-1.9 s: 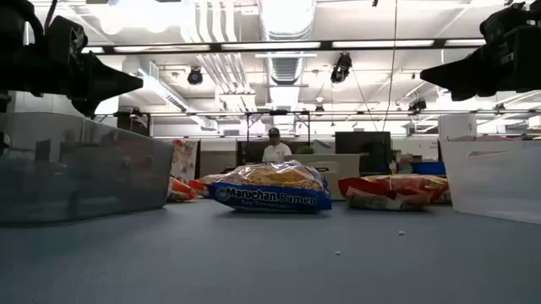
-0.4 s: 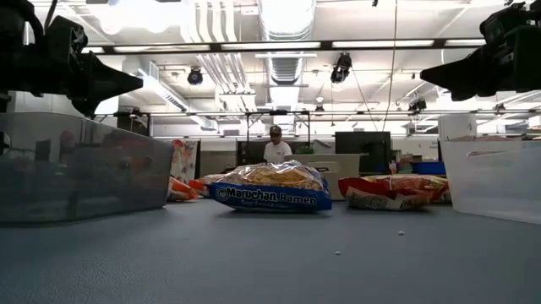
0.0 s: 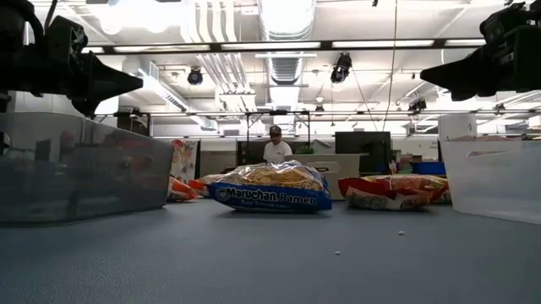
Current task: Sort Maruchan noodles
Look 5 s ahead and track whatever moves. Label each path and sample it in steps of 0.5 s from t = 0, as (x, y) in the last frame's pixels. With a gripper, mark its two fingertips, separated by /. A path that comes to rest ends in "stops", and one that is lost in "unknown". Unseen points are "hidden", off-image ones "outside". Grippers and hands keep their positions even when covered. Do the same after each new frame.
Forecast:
robot's left gripper: (142, 84)/(142, 84) (142, 84)/(142, 84) (142, 84)/(142, 84) (142, 84)/(142, 84) (142, 84)/(142, 84) (141, 67)/(141, 67) (137, 21)/(137, 21) outside (180, 48)/(180, 48) (170, 112)/(174, 110) (200, 141)/(213, 140)
robot's right gripper: (423, 88)/(423, 88) (423, 88)/(423, 88) (423, 88)/(423, 88) (423, 88)/(423, 88) (423, 88)/(423, 88) (418, 86)/(418, 86) (417, 55)/(417, 55) (417, 25)/(417, 25) (417, 7)/(417, 7) outside (370, 5)/(370, 5)

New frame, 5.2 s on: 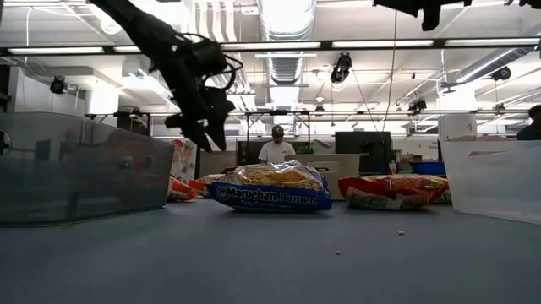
orange ramen packet: (221, 186) (221, 186) (222, 185) (222, 185) (222, 179) (212, 135) (141, 70) (86, 121) (85, 148) (85, 175) (85, 175)
robot's left gripper: (211, 152)/(223, 151) (212, 161)/(228, 160) (210, 176)/(227, 176) (213, 184)/(227, 185) (221, 183)/(221, 183) (229, 130)/(229, 130) (135, 59)/(135, 59) (109, 114)/(109, 114) (120, 110)/(108, 108) (232, 72)/(230, 72) (239, 103)/(239, 103)
robot's right gripper: (371, 3)/(371, 3) (371, 6)/(371, 6) (371, 9)/(371, 9) (371, 9)/(371, 9) (371, 9)/(371, 9) (371, 9)/(371, 9) (371, 8)/(371, 8) (371, 4)/(371, 4) (371, 4)/(371, 5) (364, 3)/(364, 3) (332, 73)/(333, 74)

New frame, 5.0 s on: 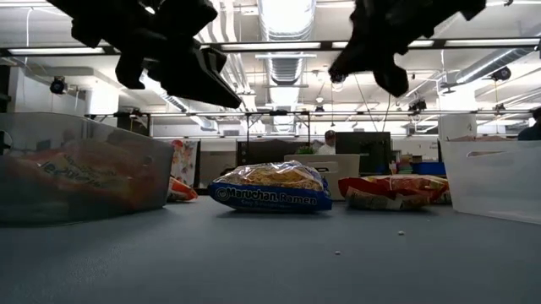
blue ramen packet: (270, 187) (270, 187) (270, 185) (269, 184) (269, 182) (348, 145) (446, 100) (508, 87) (511, 134) (511, 182) (511, 182)
robot's left gripper: (239, 103)/(239, 103) (245, 138)/(245, 138) (239, 196)/(239, 196) (234, 201)/(234, 201) (235, 200)/(235, 200) (228, 145)/(228, 145) (245, 31)/(245, 31) (259, 37)/(259, 37) (260, 44)/(260, 44) (263, 63)/(263, 63) (267, 140)/(267, 140)
robot's right gripper: (332, 73)/(333, 74) (332, 116)/(333, 117) (329, 140)/(345, 154) (276, 144)/(300, 170) (270, 155)/(283, 170) (276, 142)/(276, 143) (368, 36)/(368, 37) (537, 42)/(537, 43) (519, 87)/(521, 92) (496, 82)/(497, 94) (362, 94)/(365, 100)

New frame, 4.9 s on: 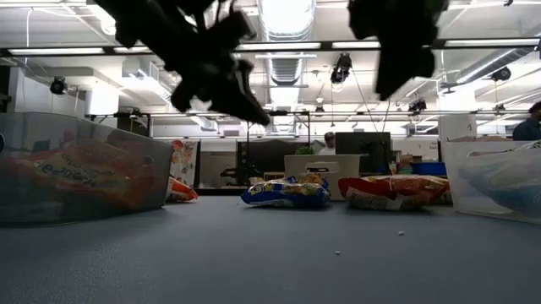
blue ramen packet: (287, 192) (287, 192) (285, 189) (285, 188) (283, 179) (282, 171) (373, 128) (499, 105) (511, 116) (525, 121) (534, 123)
robot's left gripper: (268, 123)/(268, 123) (263, 180)/(263, 180) (261, 203)/(261, 203) (256, 211)/(256, 211) (257, 211)/(257, 211) (255, 196)/(255, 196) (259, 123)/(259, 123) (262, 104)/(262, 104) (262, 104)/(262, 104) (286, 94)/(286, 94) (272, 78)/(272, 78)
robot's right gripper: (379, 92)/(382, 97) (338, 125)/(350, 134) (321, 144)/(343, 159) (304, 173)/(328, 184) (292, 174)/(309, 184) (295, 157)/(301, 162) (344, 77)/(347, 86) outside outside (400, 93)/(404, 98) (360, 171)/(360, 171)

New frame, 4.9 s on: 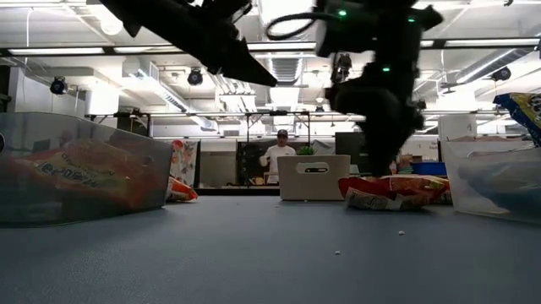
red ramen packet: (390, 193) (389, 193) (341, 194) (337, 194) (333, 194) (330, 193) (330, 193) (327, 184) (323, 174) (312, 115) (309, 124)
robot's left gripper: (275, 81)/(275, 81) (262, 92)/(262, 92) (262, 91)/(262, 91) (275, 121)/(275, 121) (287, 183)/(287, 183) (291, 202)/(291, 202) (280, 215)/(280, 215) (277, 210)/(277, 210) (273, 183)/(273, 183) (262, 107)/(262, 107) (255, 71)/(255, 71)
robot's right gripper: (379, 173)/(380, 173) (373, 138)/(373, 138) (340, 163)/(340, 163) (365, 133)/(365, 134) (359, 140)/(371, 151) (342, 154)/(363, 175) (316, 171)/(336, 199) (313, 167)/(324, 187) (315, 155)/(321, 167) (308, 102)/(313, 112) (311, 103)/(316, 105)

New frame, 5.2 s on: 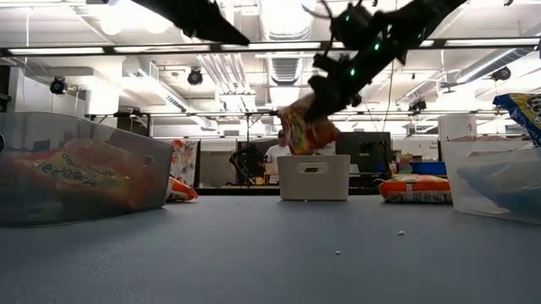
red ramen packet: (308, 128) (313, 160) (313, 167) stops
orange ramen packet: (417, 189) (417, 189) (417, 189) (417, 189) (417, 189) (416, 189) (399, 159) (340, 62) (240, 47) (177, 65) (155, 88)
robot's left gripper: (248, 44)/(248, 44) (239, 25)/(239, 25) (238, 31)/(238, 31) (243, 45)/(243, 45) (245, 43)/(245, 43) (245, 42)/(245, 42) outside outside outside outside outside
robot's right gripper: (310, 118)/(314, 118) (316, 147)/(322, 145) (337, 127)/(346, 127) (394, 138)/(403, 141) (414, 180)/(420, 174) (415, 188)/(416, 186) (404, 136)/(404, 136) (350, 36)/(350, 36) (254, 11)/(254, 11) (188, 43)/(188, 43) (168, 70)/(168, 70)

